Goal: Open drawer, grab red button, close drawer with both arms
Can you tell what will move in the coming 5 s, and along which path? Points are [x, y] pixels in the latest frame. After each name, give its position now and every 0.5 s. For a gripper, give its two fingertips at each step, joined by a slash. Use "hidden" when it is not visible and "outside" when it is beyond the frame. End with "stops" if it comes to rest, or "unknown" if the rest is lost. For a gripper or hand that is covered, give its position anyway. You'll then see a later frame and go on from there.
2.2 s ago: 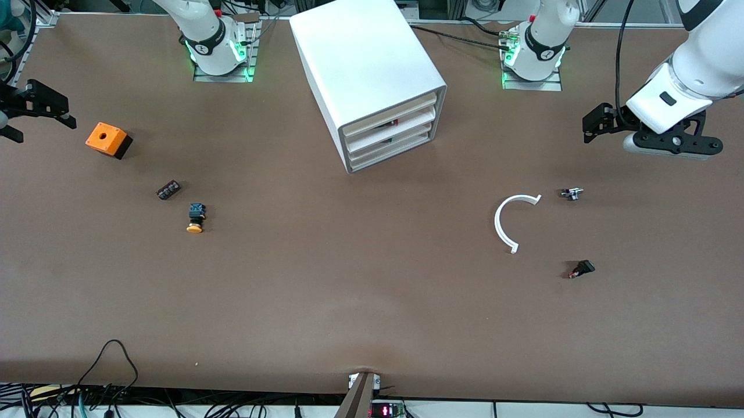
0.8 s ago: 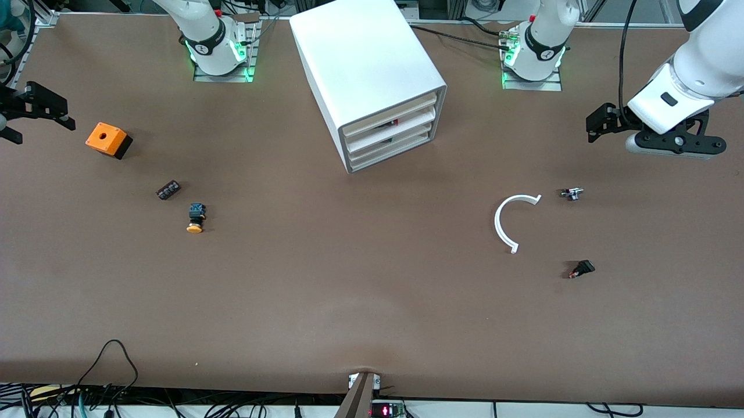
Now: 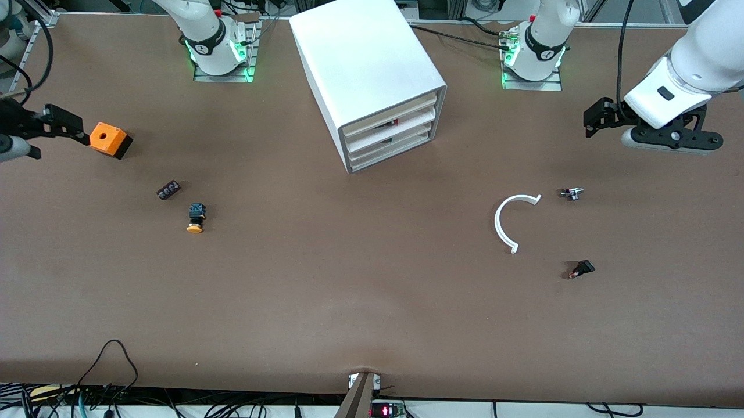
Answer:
robot's left gripper: [588, 133]/[635, 138] [569, 121]/[613, 128] [490, 139]/[519, 150] [458, 154]/[468, 175] [444, 148]/[442, 169] [431, 141]/[429, 160] [418, 133]/[417, 148] [410, 127]/[408, 138] [407, 120]/[406, 128] [400, 119]/[400, 122] [402, 121]/[402, 123]
robot's right gripper: [42, 154]/[87, 142] [68, 172]/[111, 159] [69, 173]/[111, 159] [74, 174]/[116, 159] [76, 178]/[117, 160] [85, 201]/[128, 180] [134, 211]/[172, 188] [156, 208]/[193, 188] [138, 220]/[177, 200] [128, 222]/[170, 202] [117, 221]/[160, 206]

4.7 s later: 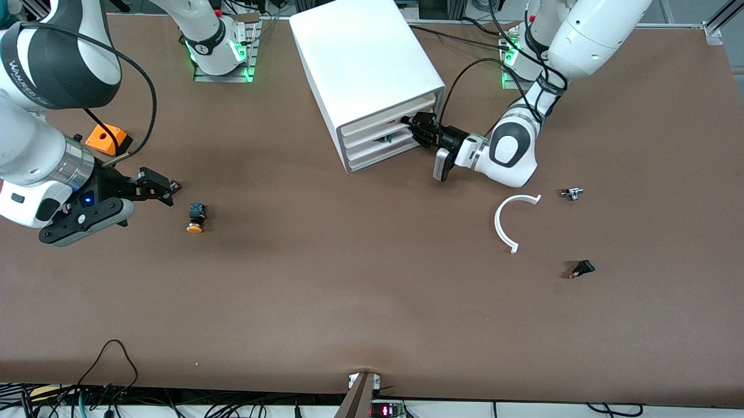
red push button: hidden [387, 125] [393, 138] [399, 152] [403, 161] [403, 163] [403, 163] [403, 163] hidden [403, 163] [403, 163]
white drawer: [380, 101] [381, 106] [387, 120] [393, 134] [397, 143] stops
robot's left gripper: [401, 119]/[401, 122] [403, 124]/[403, 127] [408, 139]/[409, 142] [420, 157]/[421, 159] [424, 165]/[424, 167] [432, 169]/[433, 182] [462, 173]/[465, 193] [507, 169]/[523, 190] [540, 171]/[576, 191] [576, 183]/[624, 198] [582, 210]/[633, 215]
robot's right gripper: [126, 221]/[168, 203] [116, 221]/[159, 205] [114, 217]/[157, 201] [121, 218]/[164, 200] [172, 232]/[211, 207] [235, 236]/[266, 205] [310, 215]/[329, 181] [351, 209]/[360, 175] [383, 190]/[386, 157] [392, 183]/[393, 151] [394, 186]/[395, 154]

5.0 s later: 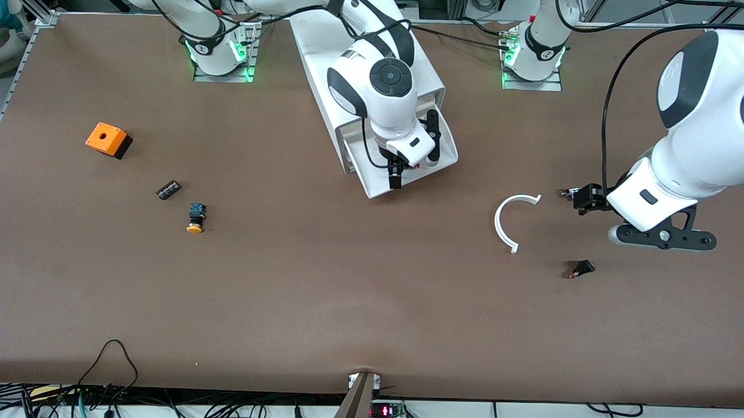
robot's left gripper: [582, 210]/[632, 214] [585, 212]/[632, 214] [584, 179]/[631, 180] [584, 179]/[631, 180] [583, 179]/[630, 179] [581, 178]/[627, 178] [578, 177]/[624, 178] [578, 177]/[624, 178] [578, 176]/[623, 176] [570, 175]/[613, 171] [535, 202]/[574, 195]
robot's right gripper: [395, 185]/[395, 154] [398, 180]/[396, 149] [398, 179]/[395, 148] [395, 180]/[393, 150] [395, 179]/[393, 153] [395, 177]/[393, 155] [395, 174]/[394, 159] [396, 173]/[395, 159] [397, 170]/[396, 156] [399, 165]/[398, 151] [386, 177]/[386, 162]

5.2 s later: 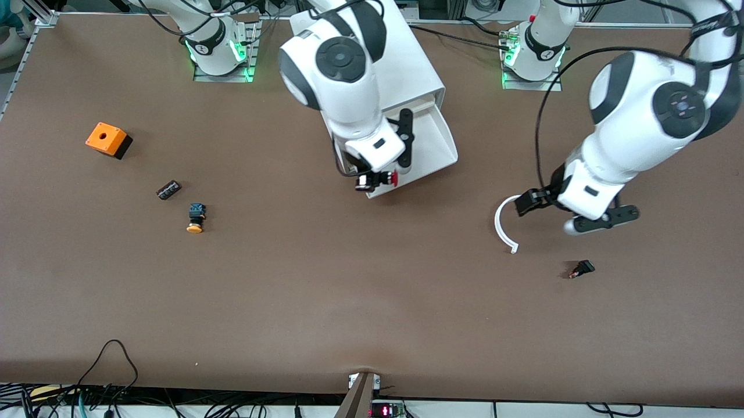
red push button: [381, 179] [356, 197] [320, 213] [288, 226] [263, 232] [241, 231] [228, 231] [237, 228] [249, 220] [250, 215] [248, 213]
white drawer: [398, 144] [398, 144] [398, 144] [397, 143] [393, 135] [387, 120] [381, 105] stops
robot's left gripper: [519, 212]/[556, 204] [460, 216]/[493, 204] [418, 212]/[447, 199] [402, 200]/[430, 188] [395, 182]/[424, 170] [391, 165]/[420, 154] [382, 153]/[411, 142] [377, 146]/[406, 134] [377, 144]/[406, 133] [389, 166]/[420, 156] [439, 187]/[475, 179]
robot's right gripper: [369, 190]/[370, 174] [341, 204]/[348, 189] [304, 214]/[317, 201] [271, 224]/[286, 214] [251, 226]/[266, 220] [227, 218]/[243, 213] [217, 222]/[232, 219] [228, 219]/[242, 216] [240, 213]/[254, 210] [241, 209]/[254, 206] [235, 202]/[248, 200]

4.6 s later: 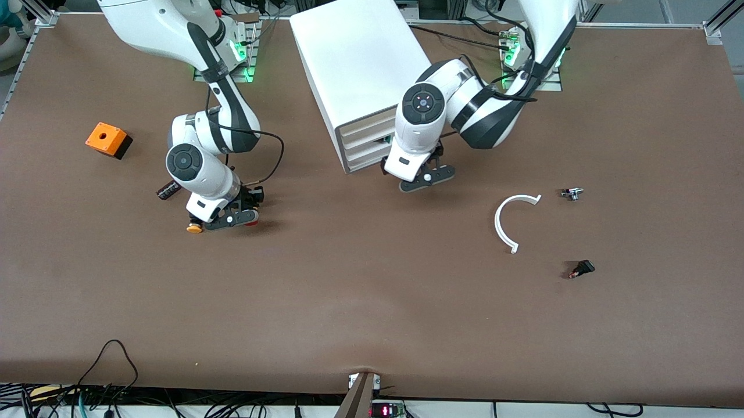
robot's left gripper: [394, 172]/[426, 161] [451, 190]/[489, 184] [518, 181]/[564, 181] [585, 156]/[633, 161] [640, 159]/[686, 164] [640, 168]/[687, 174] [635, 168]/[682, 175] [631, 161]/[679, 168] [615, 160]/[661, 172] [600, 161]/[643, 175] [651, 163]/[697, 173]
robot's right gripper: [241, 208]/[254, 205] [234, 203]/[247, 200] [224, 208]/[252, 203] [205, 216]/[239, 209] [181, 211]/[220, 202] [103, 198]/[148, 191] [50, 174]/[97, 161] [16, 164]/[67, 148] outside/[46, 143] outside/[47, 142] outside/[51, 138]

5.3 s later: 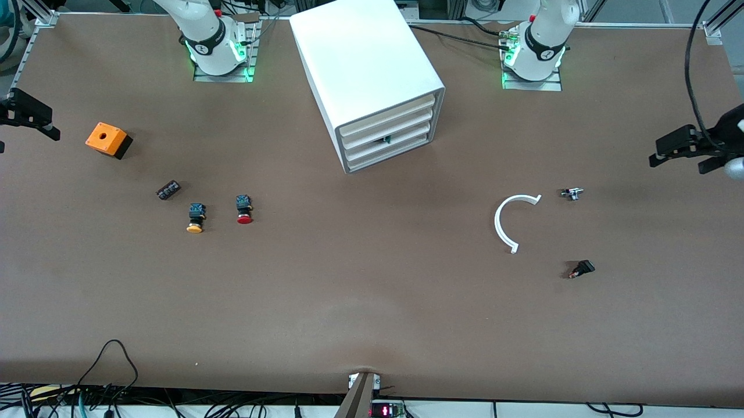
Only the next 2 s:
robot's left gripper: [652, 162]/[698, 169] [628, 159]/[677, 162] [630, 159]/[679, 162] [628, 160]/[677, 164] [622, 160]/[672, 164]

